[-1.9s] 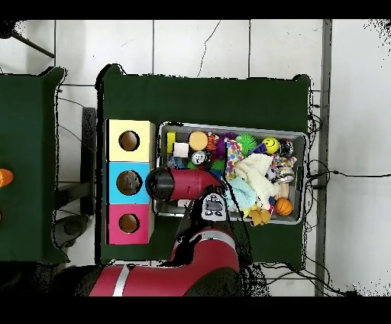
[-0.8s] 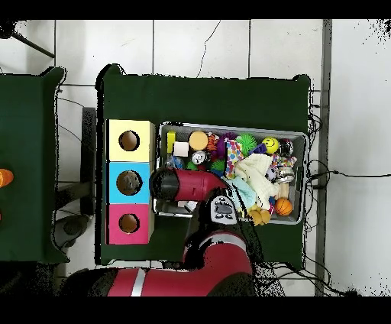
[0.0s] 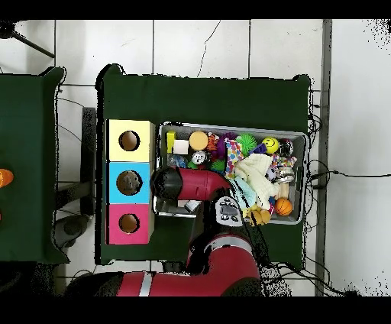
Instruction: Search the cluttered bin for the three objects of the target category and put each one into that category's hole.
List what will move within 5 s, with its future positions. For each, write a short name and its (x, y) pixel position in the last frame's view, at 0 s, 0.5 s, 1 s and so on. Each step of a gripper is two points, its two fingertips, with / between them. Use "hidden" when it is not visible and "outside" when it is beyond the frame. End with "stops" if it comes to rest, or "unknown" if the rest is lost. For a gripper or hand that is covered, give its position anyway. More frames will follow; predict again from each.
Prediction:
gripper: (173, 175)/(184, 175) (172, 175)/(183, 174) (172, 171)/(183, 171) (171, 163)/(182, 162) (169, 156)/(180, 157) (162, 155)/(173, 161) (165, 164)/(174, 172) (174, 176)/(183, 183) (174, 181)/(183, 189) (170, 173)/(177, 181) (190, 169)/(196, 179)

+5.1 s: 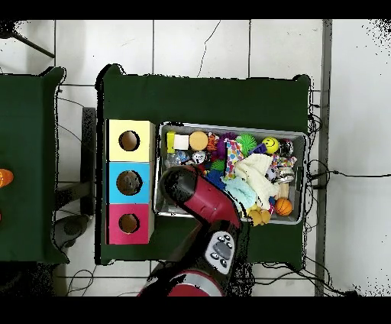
silver drink can: (200, 158) (198, 158) (195, 158) (193, 157) stops
gripper: (199, 168)/(205, 178) (210, 166)/(215, 176) (204, 162)/(210, 172) (183, 165)/(191, 174) (179, 164)/(187, 173) (189, 150)/(195, 160) (184, 144)/(190, 154) (171, 145)/(177, 155) (172, 152)/(178, 162) (179, 163)/(185, 173) (187, 167)/(193, 177)

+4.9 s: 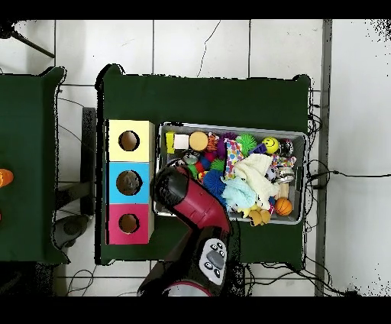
gripper: (187, 166)/(192, 177) (185, 164)/(191, 175) (182, 173)/(188, 183) (182, 174)/(188, 184) (182, 174)/(188, 184) (181, 174)/(187, 184) (177, 175)/(183, 185) (173, 176)/(180, 186) (175, 176)/(181, 186) stops

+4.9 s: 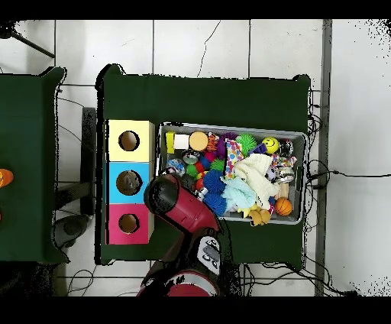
crumpled blue and silver wrapper: (175, 167) (177, 166) (177, 160) (177, 157) (177, 157) (177, 157) (177, 157) (177, 157) (177, 158) (175, 164) (170, 173)
silver drink can: (191, 157) (191, 157) (191, 156) (188, 156) (188, 156) (188, 156) (188, 156) (188, 156) (187, 157) (186, 156) (183, 158)
gripper: (178, 175)/(183, 185) (177, 171)/(183, 181) (183, 160)/(189, 169) (182, 157)/(189, 166) (182, 157)/(189, 166) (182, 158)/(189, 165) (183, 158)/(188, 165) (183, 158)/(188, 165) (182, 158)/(188, 165) (180, 164)/(185, 171) (174, 178)/(178, 183)

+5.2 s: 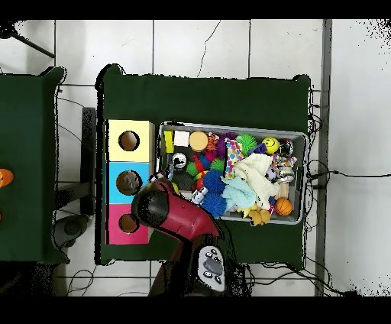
crumpled blue and silver wrapper: (165, 178) (160, 182) (157, 189) (151, 191) (146, 184) (143, 172) (142, 166) (138, 168) (133, 168) (131, 168) (132, 172)
gripper: (168, 180)/(172, 184) (163, 181)/(167, 186) (160, 191)/(164, 196) (158, 200)/(162, 204) (152, 191)/(157, 195) (145, 175)/(150, 179) (143, 172)/(149, 175) (140, 174)/(145, 177) (135, 173)/(141, 176) (133, 174)/(139, 177) (134, 179)/(140, 181)

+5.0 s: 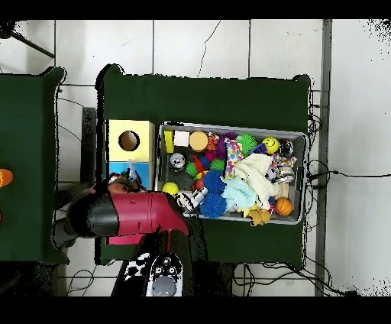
crumpled blue and silver wrapper: (132, 172) (134, 179) (134, 182) (132, 183) (130, 183) (131, 183) hidden hidden hidden hidden hidden
gripper: (134, 179)/(140, 181) (140, 189)/(146, 191) (139, 188)/(144, 191) (133, 190)/(139, 192) (133, 189)/(138, 192) (128, 188)/(138, 191) (126, 187)/(138, 191) (126, 185)/(138, 189) (139, 177)/(151, 182) (138, 179)/(150, 182) (136, 179)/(149, 182)

